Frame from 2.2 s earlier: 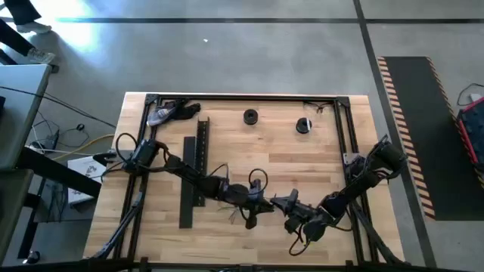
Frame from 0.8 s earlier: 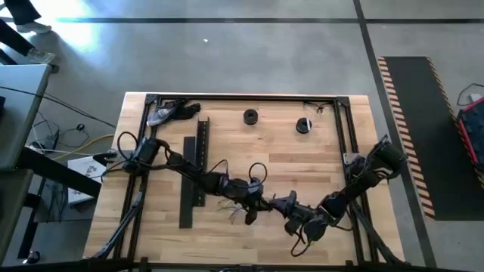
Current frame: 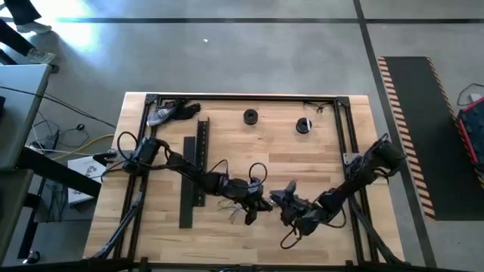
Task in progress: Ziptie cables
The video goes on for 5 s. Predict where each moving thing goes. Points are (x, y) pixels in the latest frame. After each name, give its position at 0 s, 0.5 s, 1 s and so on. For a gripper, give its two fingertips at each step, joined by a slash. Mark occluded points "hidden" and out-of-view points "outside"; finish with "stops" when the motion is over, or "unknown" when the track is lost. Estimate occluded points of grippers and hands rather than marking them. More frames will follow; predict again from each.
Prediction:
black zip tie: (268, 199) (268, 199) (268, 200) (269, 200) (272, 201) (278, 199) (283, 198) (283, 199) (281, 200) stops
left gripper: (272, 209)/(272, 206) (272, 210)/(272, 207) (272, 210)/(272, 207) (272, 209)/(272, 206) (272, 209)/(272, 206) (280, 208)/(280, 205) stops
right gripper: (270, 191)/(270, 198) (270, 192)/(271, 197) (269, 195)/(270, 199) (268, 198)/(269, 201) (273, 201)/(273, 208) (284, 207)/(282, 215) (290, 212)/(285, 220) (286, 210)/(280, 217) (285, 206)/(279, 212) stops

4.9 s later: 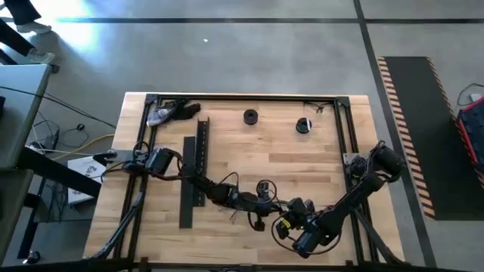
bundle of light-colored wires: (268, 203) (269, 203) (269, 203) (269, 203) (269, 203) (269, 203) (269, 204) (270, 208) (271, 212) stops
black zip tie: (280, 202) (281, 207) (281, 209) (281, 209) (280, 209) (280, 210) (283, 216) (284, 225) (285, 234) (285, 234) (282, 229)
left gripper: (281, 207)/(281, 204) (281, 206)/(281, 203) (282, 205)/(282, 202) (282, 205)/(282, 202) (280, 206)/(280, 203) (280, 206)/(280, 203) (281, 208)/(281, 204) (280, 214)/(281, 210) (278, 220)/(281, 215) stops
right gripper: (280, 201)/(279, 212) (293, 217)/(287, 225) (298, 227)/(293, 233) (284, 208)/(280, 214) (275, 199)/(272, 203) (277, 203)/(275, 206) (286, 220)/(284, 221) (291, 222)/(289, 224) (296, 224)/(293, 228) (292, 222)/(289, 226) (283, 219)/(281, 223)

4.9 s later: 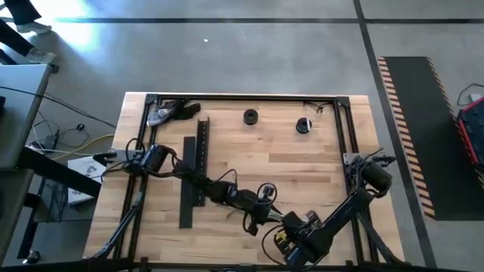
bundle of light-colored wires: (271, 215) (271, 215) (271, 215) (270, 215) (268, 217) (266, 218) (265, 219) (263, 220) (263, 221) stops
black zip tie: (283, 230) (281, 225) (281, 222) (282, 219) (279, 215) (278, 216) (277, 219) (277, 221) (277, 224) (278, 227) (278, 230)
left gripper: (278, 222)/(284, 216) (279, 224)/(284, 218) (280, 224)/(285, 218) (279, 224)/(284, 218) (278, 224)/(283, 218) (278, 225)/(283, 218) (278, 225)/(283, 219) (278, 226)/(283, 220) (277, 227)/(282, 223) (278, 230)/(281, 226) (278, 233)/(281, 230)
right gripper: (284, 218)/(281, 222) (283, 219)/(281, 223) (287, 220)/(285, 223) (287, 220)/(285, 224) (281, 217)/(279, 221) (279, 219)/(277, 221) (279, 221)/(277, 223) (278, 223)/(276, 226) (280, 225)/(277, 227) (281, 228)/(278, 230) (282, 230)/(280, 233)

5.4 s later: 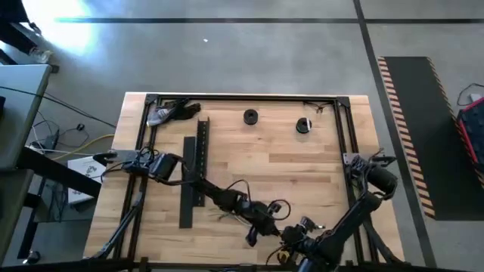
black zip tie: (279, 233) (277, 233) (277, 233) (276, 233) (276, 233) (276, 233) (283, 240) (288, 238) (286, 240) (286, 244) (278, 247)
left gripper: (279, 235)/(281, 233) (278, 234)/(280, 231) (276, 234)/(280, 229) (275, 233)/(281, 227) (275, 233)/(281, 227) (275, 233)/(279, 229) (276, 234)/(278, 231) (275, 226)/(278, 222) (269, 222)/(275, 215) (249, 212)/(255, 212) (228, 217)/(235, 215)
right gripper: (283, 233)/(281, 235) (279, 232)/(277, 234) (279, 231)/(277, 233) (279, 230)/(277, 233) (279, 230)/(277, 233) (278, 230)/(276, 233) (289, 242)/(286, 243) (301, 249)/(298, 251) (298, 236)/(295, 240) (285, 207)/(282, 213) (283, 206)/(279, 212)

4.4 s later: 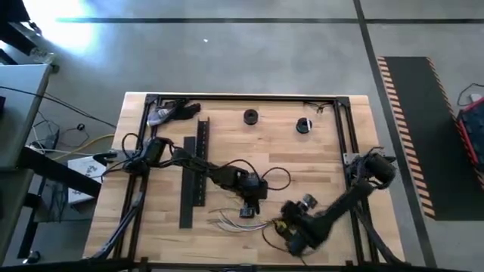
black zip tie: (287, 243) (280, 246) (275, 247) stops
black slotted cable duct: (201, 162) (201, 162) (201, 162) (201, 162) (203, 162) (208, 163) (222, 170) (236, 178) (245, 182) stops
left gripper: (253, 211)/(259, 212) (232, 216)/(239, 215) (214, 203)/(223, 201) (202, 173)/(215, 173) (198, 164)/(211, 165) (202, 165)/(212, 166) (214, 175)/(219, 172) (226, 185)/(226, 178) (225, 198)/(225, 189) (206, 215)/(212, 207) (212, 206)/(216, 198)
right gripper: (286, 208)/(282, 213) (283, 206)/(280, 212) (281, 206)/(277, 212) (281, 207)/(277, 214) (284, 209)/(280, 215) (286, 210)/(282, 217) (288, 210)/(285, 217) (291, 210)/(287, 217) (297, 208)/(294, 217) (309, 203)/(306, 218) (301, 202)/(299, 216)

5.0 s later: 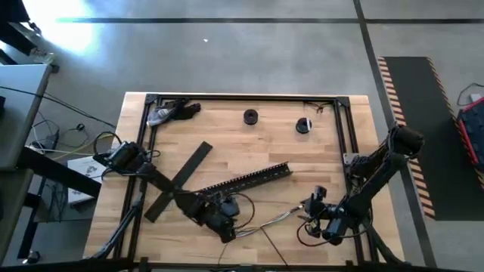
bundle of light-colored wires: (252, 228) (252, 228) (252, 228) (252, 228) (252, 228) (252, 228) (247, 229) (241, 231) (235, 232) (238, 223) (243, 211)
black zip tie: (275, 246) (275, 246) (275, 246) (275, 246) (275, 246) (275, 246) (272, 247) (269, 249) (265, 250) (263, 244) (261, 235)
left gripper: (212, 206)/(216, 198) (207, 202)/(211, 196) (205, 196)/(209, 191) (203, 190)/(206, 186) (214, 221)/(217, 216) (224, 230)/(227, 224) (238, 225)/(241, 220) (253, 218)/(255, 214) (268, 211)/(269, 207) (268, 207)/(269, 202) (265, 202)/(265, 197)
right gripper: (301, 202)/(299, 216) (300, 202)/(298, 216) (296, 202)/(294, 216) (293, 203)/(290, 217) (294, 205)/(294, 218) (295, 206)/(297, 214) (290, 205)/(292, 211) (283, 204)/(285, 209) (276, 203)/(277, 207) (274, 201)/(275, 210) (274, 199)/(273, 213)

